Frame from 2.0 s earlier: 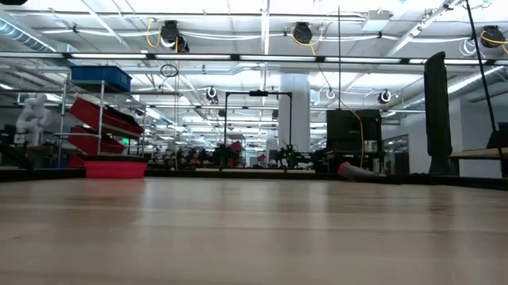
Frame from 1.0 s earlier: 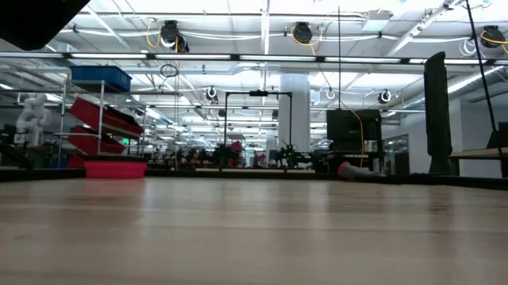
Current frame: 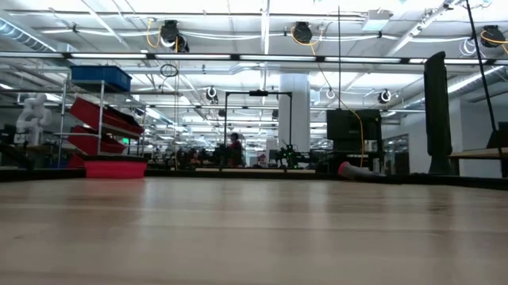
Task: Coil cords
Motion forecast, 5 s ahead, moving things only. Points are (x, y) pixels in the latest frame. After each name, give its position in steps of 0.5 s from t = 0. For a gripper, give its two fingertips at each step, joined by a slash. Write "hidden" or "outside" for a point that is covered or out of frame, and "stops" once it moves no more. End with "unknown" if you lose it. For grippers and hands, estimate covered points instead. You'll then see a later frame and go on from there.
red cord: hidden hidden hidden hidden hidden (8, 203) (5, 121) (83, 143) (137, 170) (140, 170) (143, 169)
robot's left gripper: outside outside outside outside outside outside outside outside outside (180, 14)/outside (194, 9)/outside

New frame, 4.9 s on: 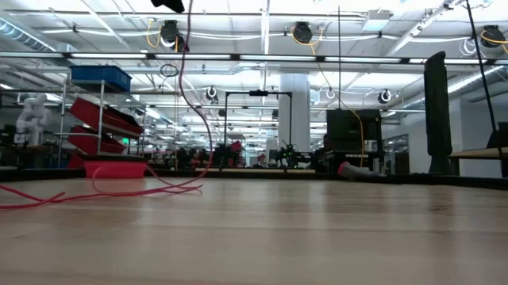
red cord: (143, 169) (143, 169) (144, 169) (144, 169) (144, 169) (145, 169) (146, 169) (155, 167) (153, 167) stops
robot's left gripper: (182, 10)/outside (207, 39)/(193, 16) (196, 12)/(190, 5) outside outside outside outside outside outside outside outside

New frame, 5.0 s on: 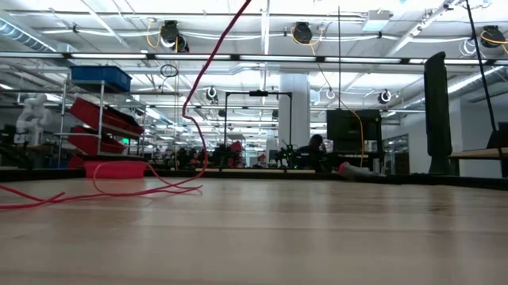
red cord: (149, 168) (149, 168) (149, 168) (149, 168) (148, 168) (148, 168) (149, 168) (154, 168) (161, 167) (169, 166) (173, 163)
robot's left gripper: outside outside outside (281, 13)/(300, 2) outside outside outside (297, 1)/(297, 1) outside outside outside

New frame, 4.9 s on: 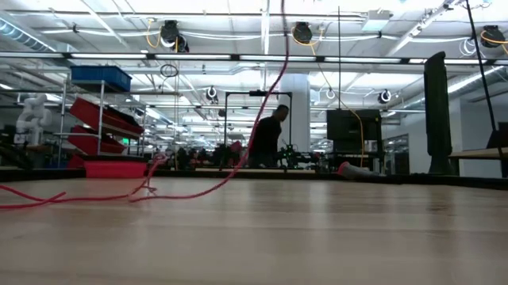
red cord: (175, 165) (167, 160) (159, 164) (150, 171) (157, 170) (155, 168) (152, 166) (152, 167) (153, 168) (159, 169) (162, 168)

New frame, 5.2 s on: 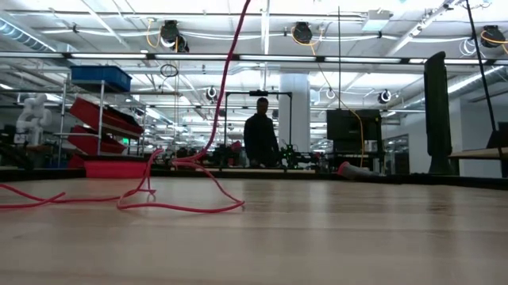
red cord: (163, 167) (162, 162) (161, 155) (156, 152) (155, 152) (154, 153) (151, 154) (154, 153) (161, 150) (166, 149) (170, 148)

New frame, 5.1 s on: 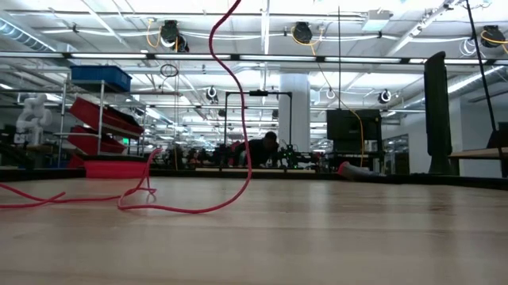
red cord: (171, 148) (170, 148) (171, 148) (175, 150) (182, 151) (186, 148) (187, 148) (183, 149) (180, 148) (176, 149) (171, 150)

